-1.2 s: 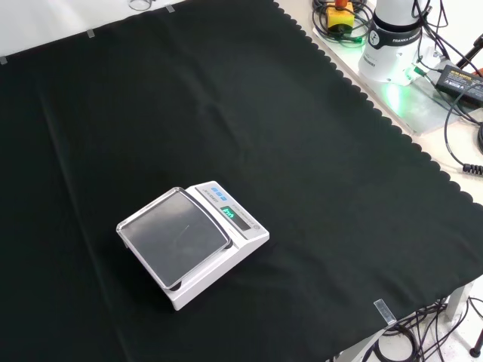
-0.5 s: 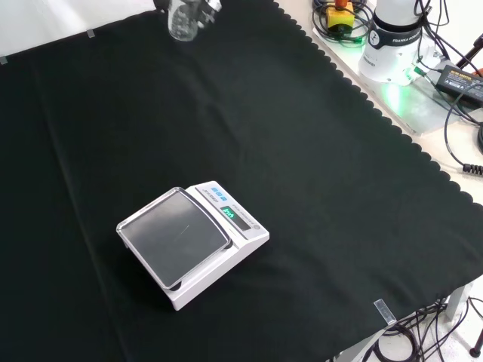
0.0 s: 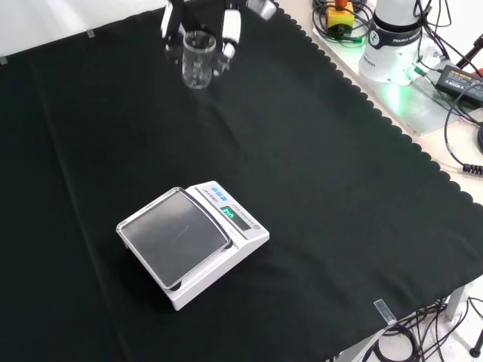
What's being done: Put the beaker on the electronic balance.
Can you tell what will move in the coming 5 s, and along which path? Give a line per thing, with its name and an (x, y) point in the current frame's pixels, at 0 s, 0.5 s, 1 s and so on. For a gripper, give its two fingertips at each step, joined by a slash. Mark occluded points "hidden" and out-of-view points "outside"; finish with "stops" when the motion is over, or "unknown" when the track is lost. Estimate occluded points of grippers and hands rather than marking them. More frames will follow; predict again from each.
clear glass beaker: (198, 60) (178, 121) (164, 173) (165, 201) (170, 214) (171, 218) (171, 219) (171, 221) (160, 227) (152, 232) (152, 232)
robot gripper: (174, 59)/(218, 71) (154, 121)/(199, 131) (140, 175)/(185, 181) (143, 206)/(185, 209) (149, 220)/(188, 221) (150, 225)/(189, 226) (151, 227)/(189, 229) (151, 230)/(189, 231) (125, 227)/(180, 229) (109, 215)/(176, 213) (115, 170)/(183, 162)

